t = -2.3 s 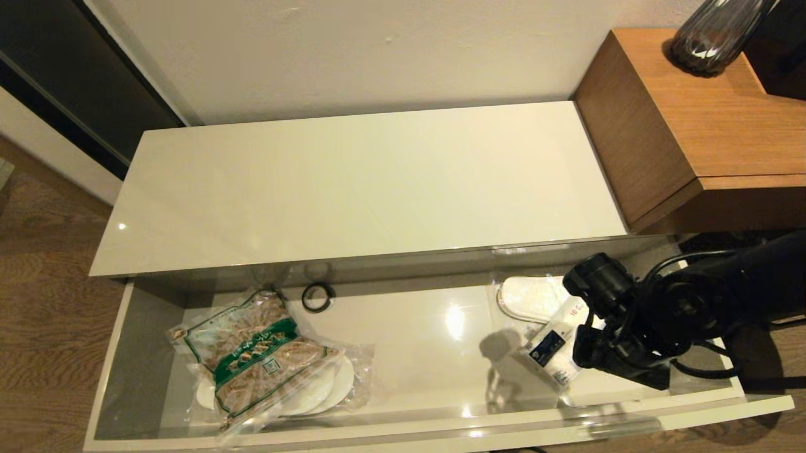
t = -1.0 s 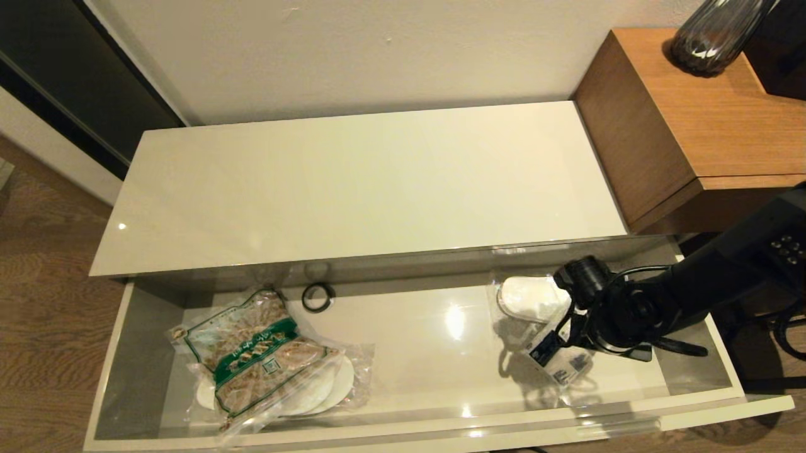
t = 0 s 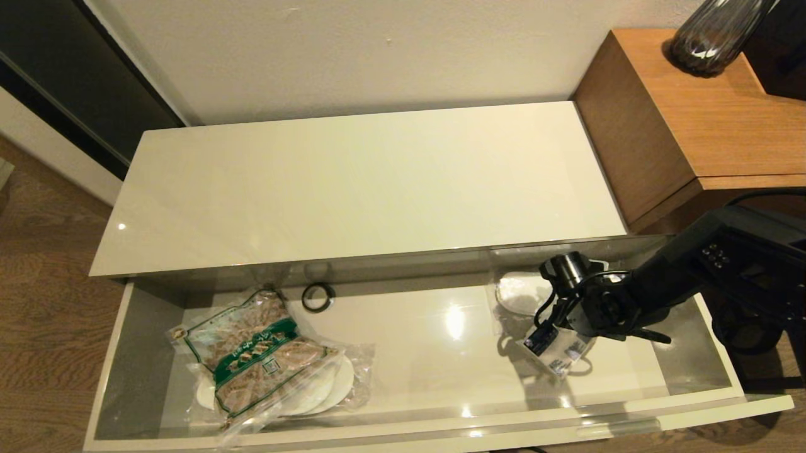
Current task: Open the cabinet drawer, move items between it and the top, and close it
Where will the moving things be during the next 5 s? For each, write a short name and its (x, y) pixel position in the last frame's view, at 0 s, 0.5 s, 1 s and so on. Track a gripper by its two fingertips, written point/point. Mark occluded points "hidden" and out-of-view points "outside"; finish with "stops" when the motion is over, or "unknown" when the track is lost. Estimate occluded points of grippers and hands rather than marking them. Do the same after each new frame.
white and blue wipes pack: (567, 336) (571, 339) (587, 350) stops
robot's right gripper: (559, 316)/(612, 325) (565, 325)/(608, 332) (588, 332)/(590, 332) (599, 324)/(600, 324) (582, 311)/(608, 315) (568, 314)/(613, 319) (569, 315)/(623, 318) (563, 313)/(620, 314) (538, 325)/(594, 319) (541, 347)/(597, 333) (536, 350)/(586, 329)

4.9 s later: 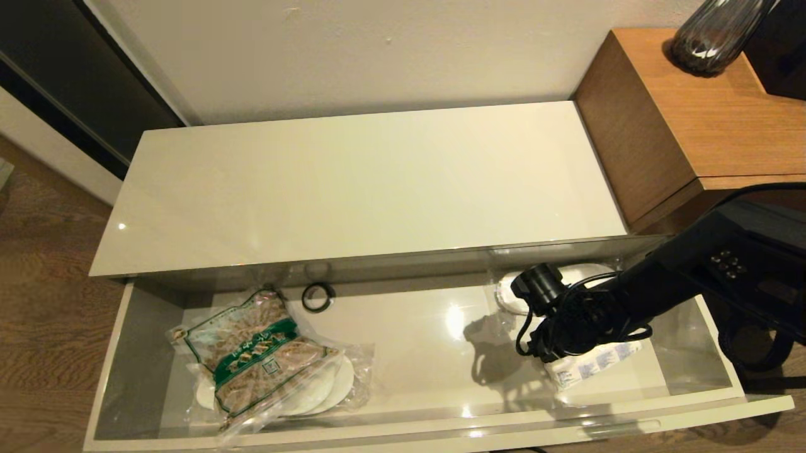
white slippers in plastic wrap: (562, 291) (562, 291) (562, 291) (562, 291) (562, 290) (565, 288) (568, 282) (568, 278) (575, 279) (582, 282) (587, 286)
robot's right gripper: (538, 351)/(589, 331) (523, 335)/(569, 313) (514, 328)/(558, 305) (509, 315)/(548, 289) (512, 311)/(549, 284) (524, 304)/(555, 282) (536, 289)/(549, 280) (546, 273)/(552, 269) (553, 275)/(560, 271) (560, 304)/(566, 300) (558, 297)/(565, 293)

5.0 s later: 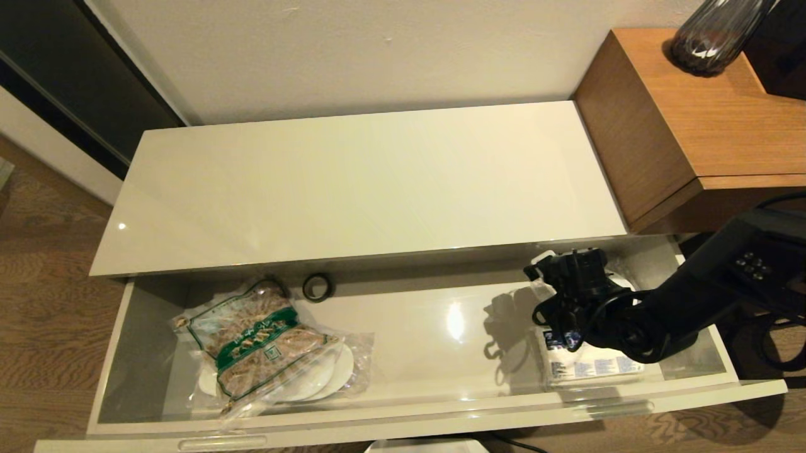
white slippers in plastic wrap: (587, 286) (597, 289) (606, 288) (615, 243) (623, 199) (603, 169) (578, 142) (563, 153) (550, 169) (540, 182) (540, 182)
robot's right gripper: (558, 297)/(565, 293) (566, 296)/(573, 292) (575, 287)/(584, 282) (598, 268)/(608, 263) (610, 183)/(622, 177) (607, 71)/(620, 64) (556, 114)/(573, 105) (529, 142)/(574, 118) (513, 174)/(566, 141) (524, 182)/(577, 150) (619, 182)/(621, 181)

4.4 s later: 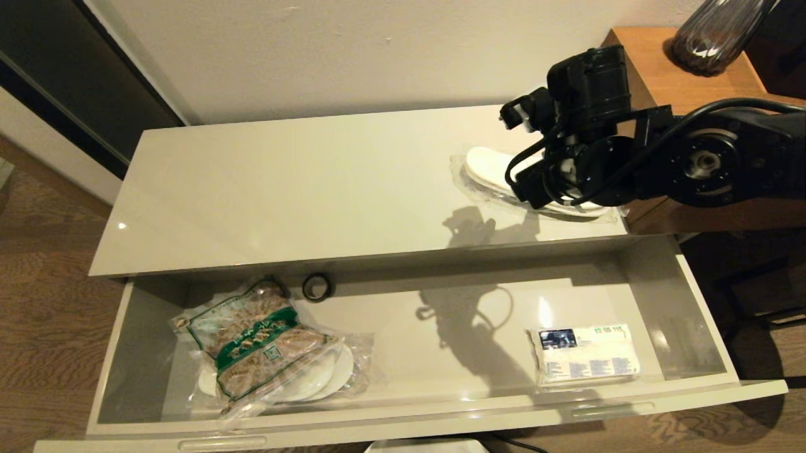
robot's right gripper: (515, 180)/(575, 145) (588, 187)/(611, 175) (752, 182)/(755, 181) outside outside outside outside outside outside outside outside

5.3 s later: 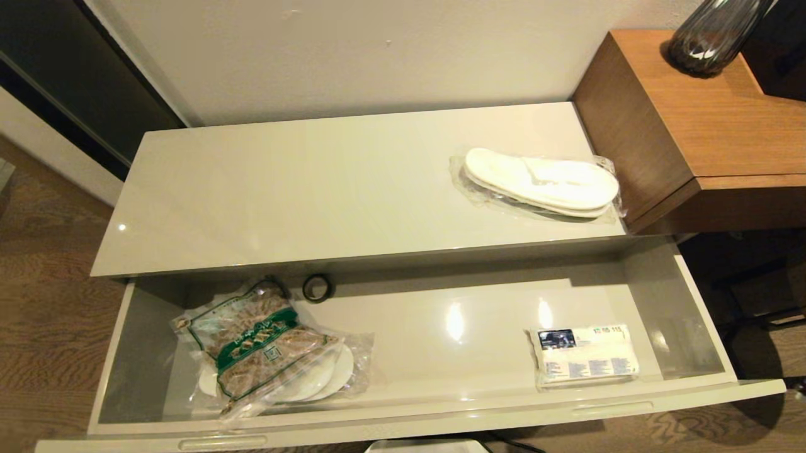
white and blue wipes pack: (586, 354) (586, 354) (583, 348) (578, 333) (566, 290) (565, 287) (567, 289) (567, 289) (567, 289) (567, 289) hidden
glossy white cabinet drawer: (414, 345) (414, 345) (413, 341) (410, 328) (401, 289) (399, 283) (399, 284) (399, 284) (399, 284) (398, 278) (394, 261)
robot's right gripper: outside outside (597, 441)/(599, 442) (587, 384)/(589, 385) (585, 340)/(586, 341) (589, 292)/(591, 292) (593, 283)/(594, 284) (598, 273)/(599, 274) (608, 310)/(610, 311) (592, 325)/(594, 325) (575, 287)/(576, 288)

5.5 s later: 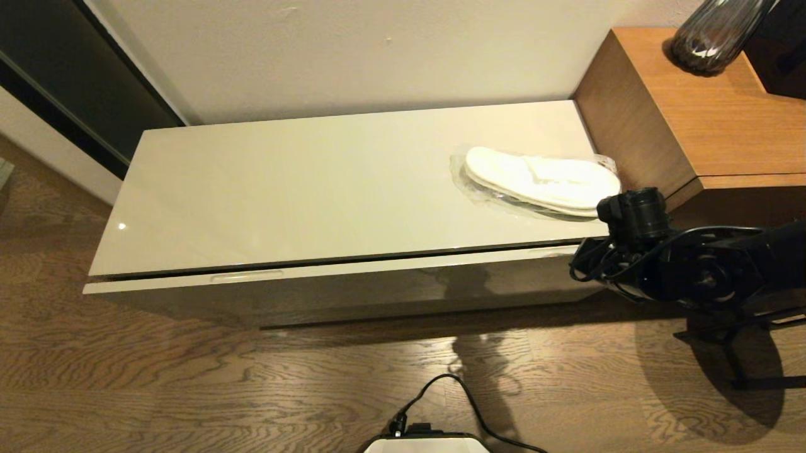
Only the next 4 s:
robot's right gripper: (586, 262)/(588, 263) (620, 258)/(622, 258) outside outside outside outside outside outside outside

